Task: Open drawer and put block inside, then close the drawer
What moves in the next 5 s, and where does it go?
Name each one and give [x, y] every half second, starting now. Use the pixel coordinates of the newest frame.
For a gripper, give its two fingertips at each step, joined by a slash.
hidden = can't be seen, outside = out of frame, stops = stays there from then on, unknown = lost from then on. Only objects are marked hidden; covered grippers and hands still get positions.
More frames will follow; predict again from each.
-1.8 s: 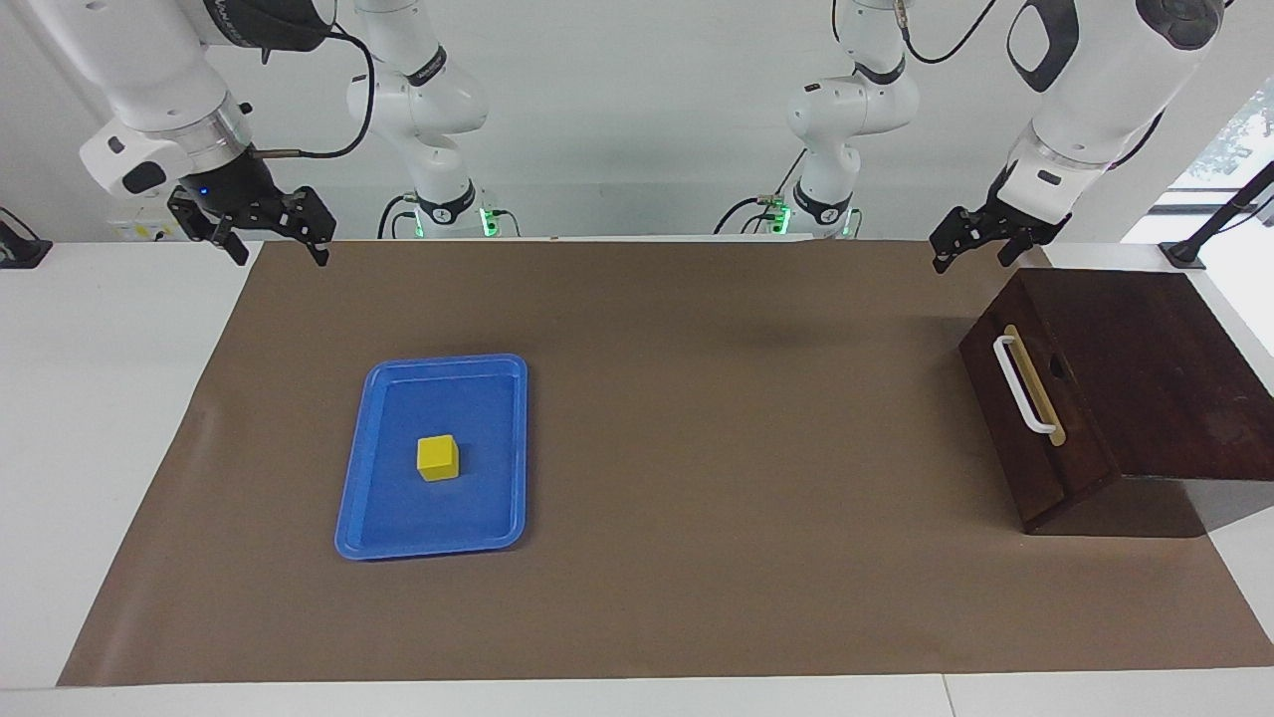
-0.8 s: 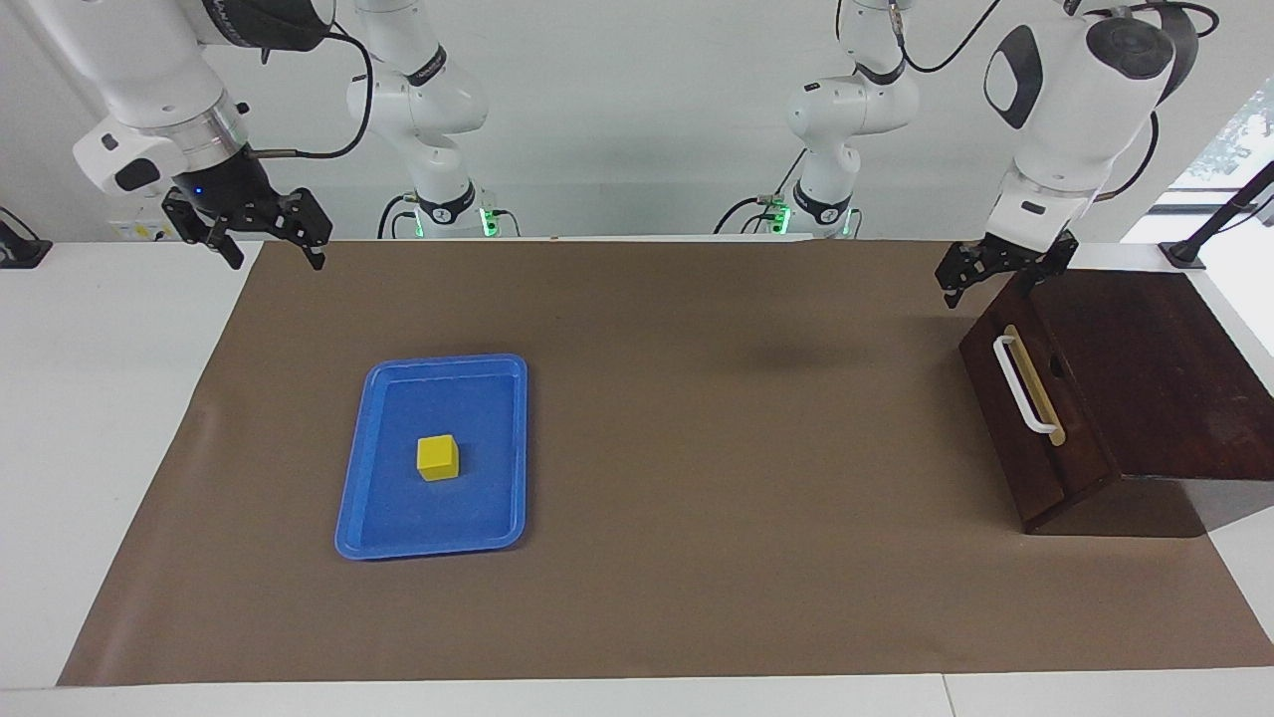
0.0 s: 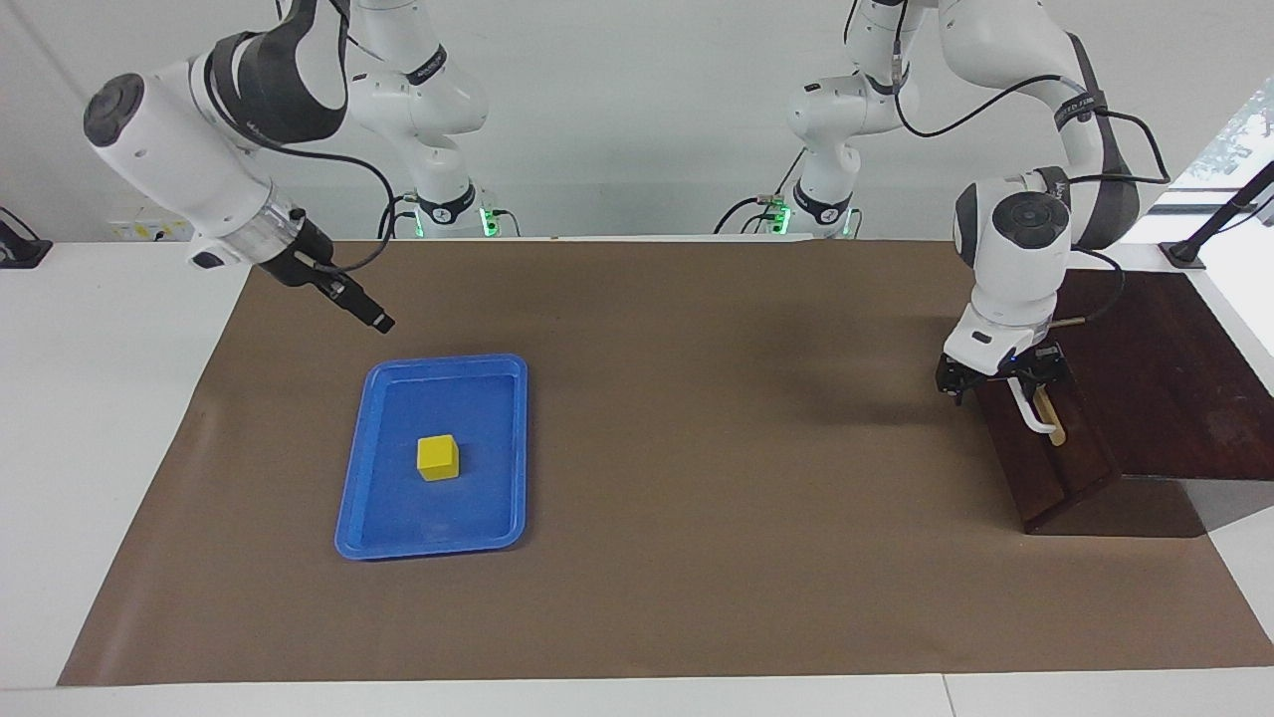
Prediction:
yellow block: [438, 458] [438, 458] [438, 458] [438, 458] [438, 458] [438, 458] [442, 452] [444, 454] [536, 412] [629, 386] [641, 384]
wooden drawer with white handle: [1087, 388] [1087, 388] [1038, 390] [1009, 390] stops
robot's left gripper: [961, 402]/[1027, 396] [963, 408]/[1028, 403] [908, 419]/[971, 414] [872, 416]/[933, 412] [883, 408]/[946, 401] [883, 353]/[943, 336] [801, 323]/[837, 285] [778, 314]/[789, 267] [758, 390]/[750, 336] [702, 430]/[685, 376] [673, 421]/[659, 368]
robot's right gripper: [357, 302]/[389, 330] [392, 363]/[398, 408] [401, 409]/[401, 458] [411, 422]/[412, 471] [420, 428]/[421, 477] [424, 427]/[426, 476] [432, 439]/[434, 468] [435, 440]/[437, 469] [524, 398]/[528, 430] [617, 373]/[623, 404] [627, 369]/[634, 400]

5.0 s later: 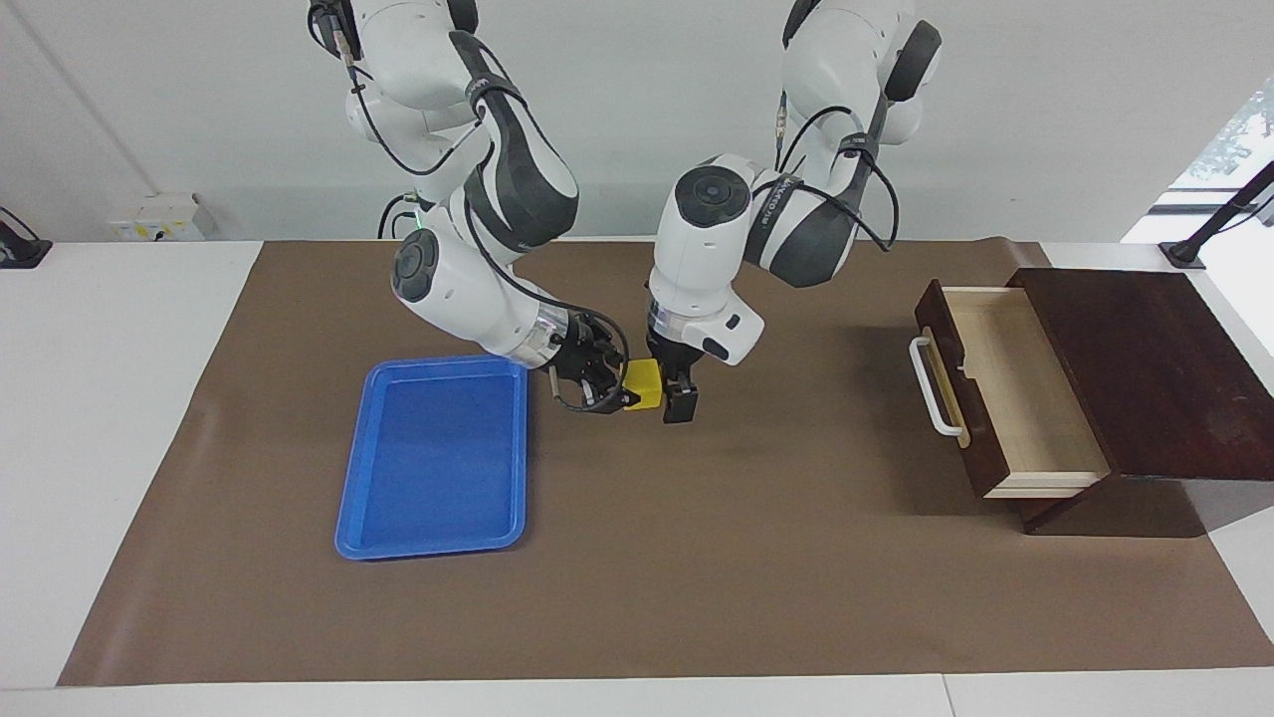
yellow block: [641, 384] [644, 384] [678, 382] [739, 373] [916, 358] [1003, 367] [1009, 367] [1006, 374] [1008, 373] hidden hidden
wooden drawer with white handle: [1005, 390] [1005, 390] [1005, 390] [1005, 390] [1005, 390] [1005, 390] [1005, 390] [1005, 390] [1007, 389] [1052, 388] [1083, 388]
robot's left gripper: [672, 421]/[659, 368] [655, 413]/[646, 366] [654, 407]/[648, 377] [757, 396]/[746, 363] [941, 381]/[932, 346] [1046, 393]/[1036, 360] [1021, 387]/[1011, 358] [1029, 394]/[1008, 344] [949, 409]/[939, 357] [1014, 409]/[995, 358] [1049, 402]/[1031, 351]
robot's right gripper: [627, 369]/[634, 400] [628, 368]/[635, 399] [629, 369]/[636, 400] [622, 356]/[630, 410] [545, 355]/[558, 407] [391, 335]/[437, 359] [300, 311]/[370, 313] [276, 258]/[351, 252] [276, 272]/[350, 266] stops

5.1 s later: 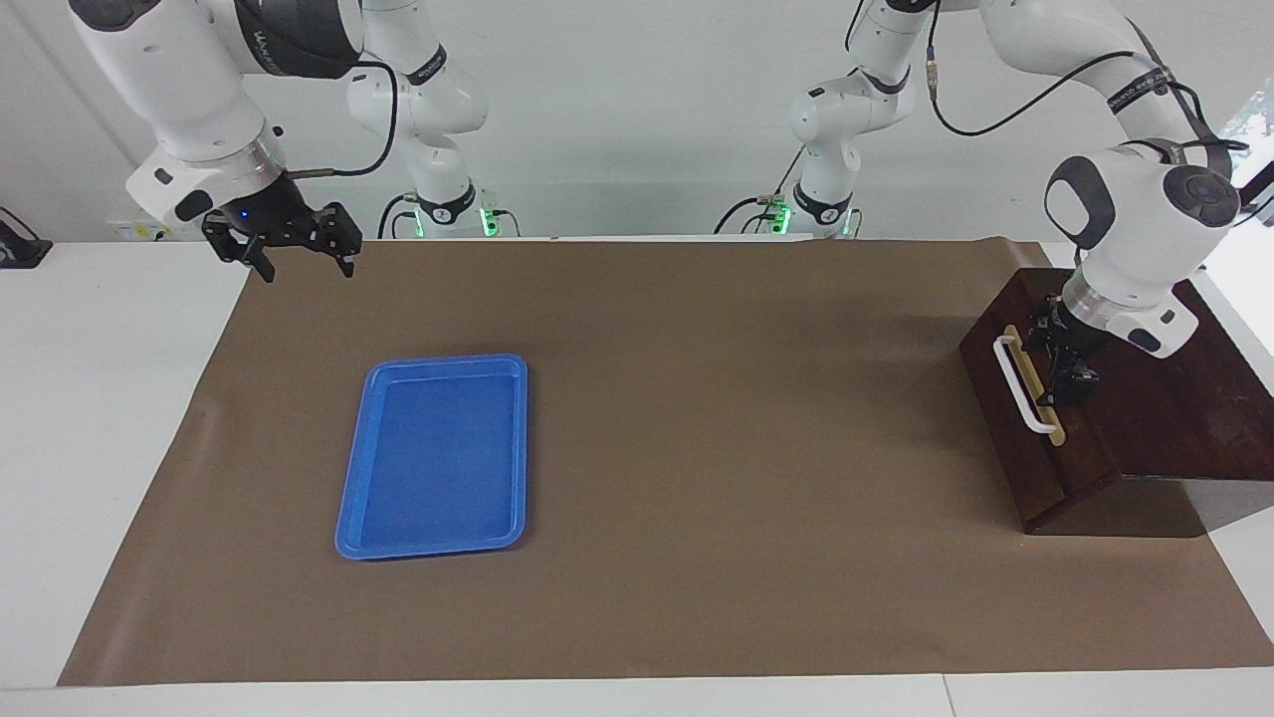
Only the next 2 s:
robot's left gripper: [1044, 402]/[1029, 352] [970, 348]/[993, 304] [937, 311]/[993, 294] [926, 286]/[991, 280] [932, 281]/[998, 279]

